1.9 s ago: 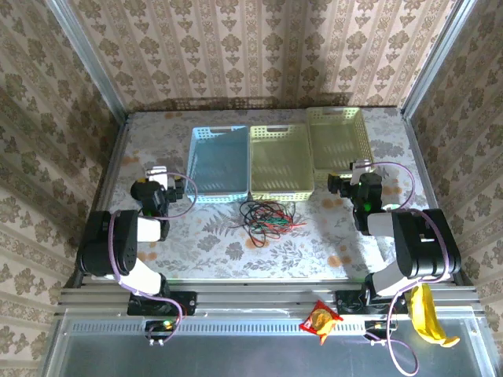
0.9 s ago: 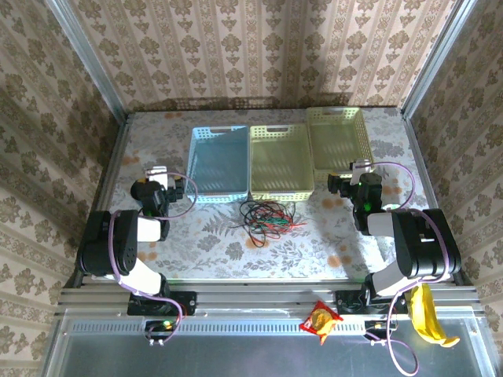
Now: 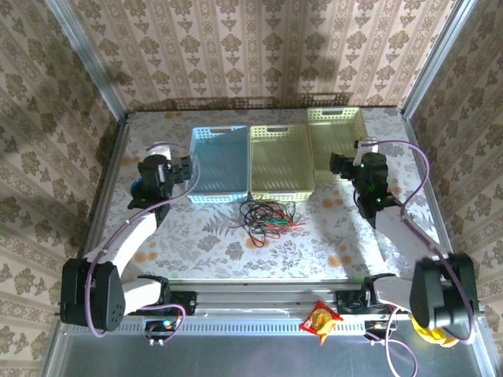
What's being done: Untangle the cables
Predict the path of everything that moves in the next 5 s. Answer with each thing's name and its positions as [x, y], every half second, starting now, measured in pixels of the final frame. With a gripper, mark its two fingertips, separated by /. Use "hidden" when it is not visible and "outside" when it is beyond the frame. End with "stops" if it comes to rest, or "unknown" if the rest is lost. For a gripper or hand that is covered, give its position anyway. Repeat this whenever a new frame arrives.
black cable: [267, 214] [267, 214] [267, 214] [267, 214] [267, 214] [270, 212] [277, 205] [281, 202] [289, 196] [309, 180] [330, 164]
black cable: [261, 220] [261, 220] [261, 220] [261, 220] [261, 220] [260, 220] [265, 212] [268, 207] [269, 206] [272, 203] [275, 199]
black cable: [267, 212] [267, 212] [267, 212] [267, 212] [267, 212] [267, 212] [270, 209] [272, 207] [272, 206] stops
red cable: [273, 225] [273, 225] [273, 225] [273, 225] [273, 226] [273, 225] [276, 218] [277, 214] stops
red cable: [277, 223] [277, 223] [277, 223] [277, 223] [277, 223] [277, 223] [278, 216] [278, 213] stops
red cable: [270, 222] [270, 222] [270, 222] [270, 222] [270, 222] [270, 222] [271, 216] [272, 213] stops
green cable: [273, 221] [273, 221] [273, 221] [273, 221] [273, 221] [273, 220] [273, 215] [273, 211] stops
robot's left gripper: [153, 161]/[182, 157] [209, 178]/[236, 182] [228, 199]/[253, 209] [237, 208]/[260, 220] [238, 209]/[260, 221] [241, 211]/[260, 222] [245, 210]/[263, 220] [256, 214]/[256, 215] stops
robot's right gripper: [337, 154]/[362, 155] [266, 202]/[282, 191] [266, 208]/[276, 201] [269, 208]/[277, 202] [271, 212]/[275, 209] [280, 205]/[280, 205] [292, 187]/[293, 187] [295, 195]/[302, 193] [294, 208]/[304, 206] [301, 208]/[301, 208] [361, 171]/[361, 171]

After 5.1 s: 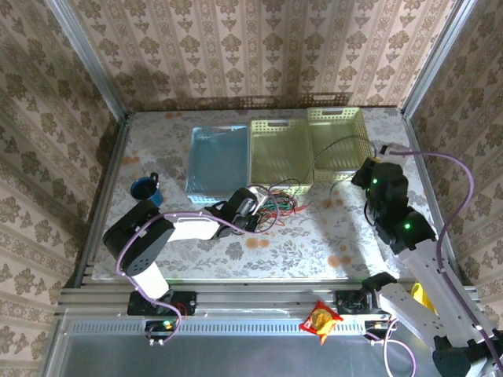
black cable: [334, 161] [337, 148] [339, 142] [337, 149] [335, 154] stops
black cable: [275, 199] [272, 198] [270, 198] [271, 197] [273, 193] [286, 177] [316, 158] [351, 121] [395, 75] [351, 130] [340, 151]
robot's right gripper: [372, 159]/[373, 159] [370, 101]/[370, 102] [344, 136]/[357, 140] [318, 148]/[333, 152] [278, 189]/[281, 188] [307, 152]/[308, 152] [366, 125]/[366, 125] [398, 85]/[399, 85] [408, 48]/[409, 48] [368, 102]/[369, 102] [348, 147]/[349, 147]

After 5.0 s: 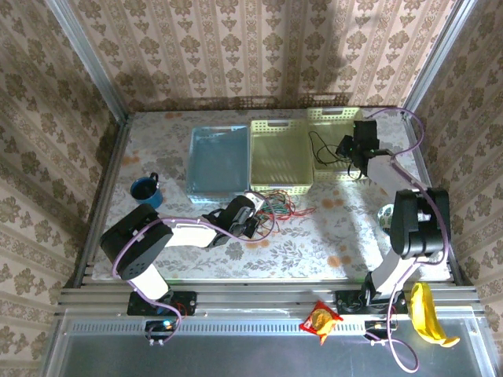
black cable: [253, 219] [253, 219] [251, 222] [251, 222] [251, 222] [251, 222] [250, 223] [248, 225] stops
red cable: [281, 213] [280, 214] [279, 218] [279, 220] [279, 220] [279, 220] [279, 221] [279, 222] stops
red cable: [283, 210] [282, 212] [281, 216] [281, 218] [281, 218] [281, 218] [281, 218] stops
green cable: [275, 209] [274, 210] [273, 214] [273, 216] [273, 216] [273, 216] [273, 217] [273, 219] stops
robot's left gripper: [255, 216]/[255, 217] [254, 217]/[255, 218] [255, 219]/[256, 220] [256, 221]/[257, 221] [256, 221]/[257, 221] [256, 221]/[256, 221] [255, 221]/[256, 221] [254, 220]/[262, 227] [237, 201]/[253, 209] [237, 208]/[253, 216] [243, 208]/[258, 216]
robot's right gripper: [348, 146]/[349, 147] [350, 145]/[362, 152] [335, 153]/[350, 158] [336, 161]/[350, 166] [352, 165]/[365, 170] [349, 151]/[358, 155] [353, 146]/[366, 151] [322, 174]/[336, 177] [284, 200]/[293, 198] [283, 204]/[290, 203] [286, 207]/[287, 207]

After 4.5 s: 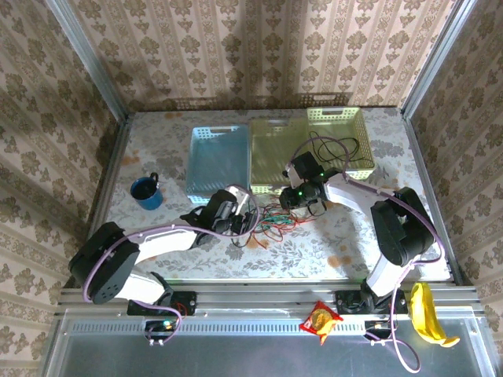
black cable: [275, 207] [276, 207] [277, 207] [281, 200] [312, 151] [328, 140] [329, 144] stops
black cable: [247, 227] [247, 227] [247, 228] [247, 229] [248, 231] [248, 231] [248, 231] [248, 222] [248, 211] [259, 191] [285, 156]
robot's left gripper: [237, 208]/[253, 216] [243, 208]/[258, 216] [245, 208]/[259, 217] [247, 211]/[261, 220] [247, 211]/[263, 220] [247, 209]/[263, 219] [243, 199]/[263, 211] [239, 220]/[254, 229] [250, 225]/[251, 226] [262, 173]/[262, 174] [274, 136]/[275, 137]
robot's right gripper: [283, 204]/[290, 203] [286, 207]/[286, 206] [285, 208]/[288, 207] [286, 197]/[287, 197] [323, 152]/[324, 152] [348, 127]/[349, 127] [326, 147]/[339, 150] [284, 199]/[295, 197] [282, 212]/[291, 209] [285, 219]/[294, 216] [293, 208]/[304, 205]

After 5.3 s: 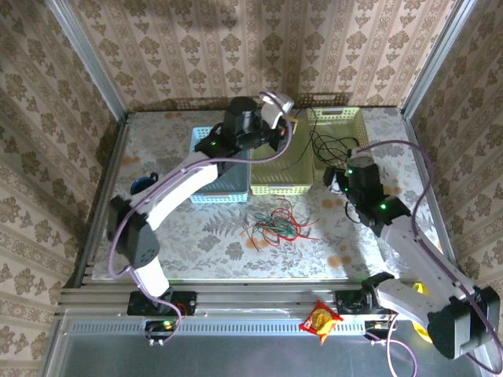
black cable: [301, 136] [314, 138] [327, 140] [332, 141] stops
red cable: [282, 231] [282, 231] [282, 231] [282, 231] [282, 231] [282, 231] [291, 212] [298, 186] [295, 167] [292, 148] [286, 157]
robot's left gripper: [295, 122]/[296, 122] [335, 116]/[340, 118] [290, 131]/[311, 137] [262, 189]/[279, 200] [265, 204]/[279, 218] [265, 212]/[277, 225] [265, 212]/[277, 225] [265, 214]/[277, 226] [263, 214]/[277, 227] [252, 198]/[273, 212] [243, 194]/[265, 205]
robot's right gripper: [330, 170]/[344, 173] [350, 170]/[364, 175] [328, 183]/[342, 184] [292, 222]/[301, 219] [291, 219]/[292, 218] [288, 221]/[292, 220] [296, 200]/[297, 200] [330, 161]/[331, 161] [341, 118]/[342, 118] [306, 122]/[307, 122] [293, 156]/[308, 157]

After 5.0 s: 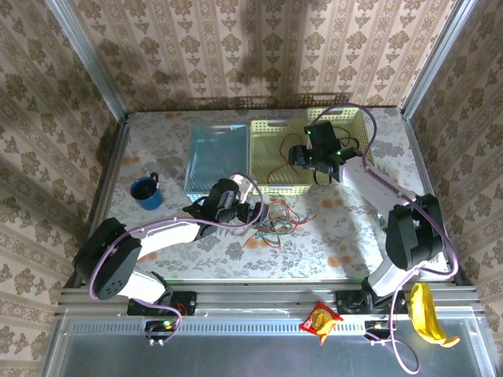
red cable: [281, 222] [281, 222] [282, 222] [290, 217] [309, 177] [317, 136] [304, 132] [289, 150] [284, 158] stops
robot's left gripper: [243, 194]/[265, 205] [255, 201]/[274, 214] [261, 207]/[279, 222] [261, 210]/[278, 225] [261, 211]/[278, 225] [261, 211]/[278, 225] [258, 206]/[277, 222] stops
robot's right gripper: [293, 156]/[308, 157] [287, 215]/[296, 211] [293, 221]/[294, 220] [304, 190]/[305, 190] [339, 149]/[340, 149] [349, 114]/[350, 114] [321, 99]/[322, 99] [298, 135]/[300, 136] [302, 141]/[317, 142] [287, 207]/[298, 203] [291, 217]/[300, 213]

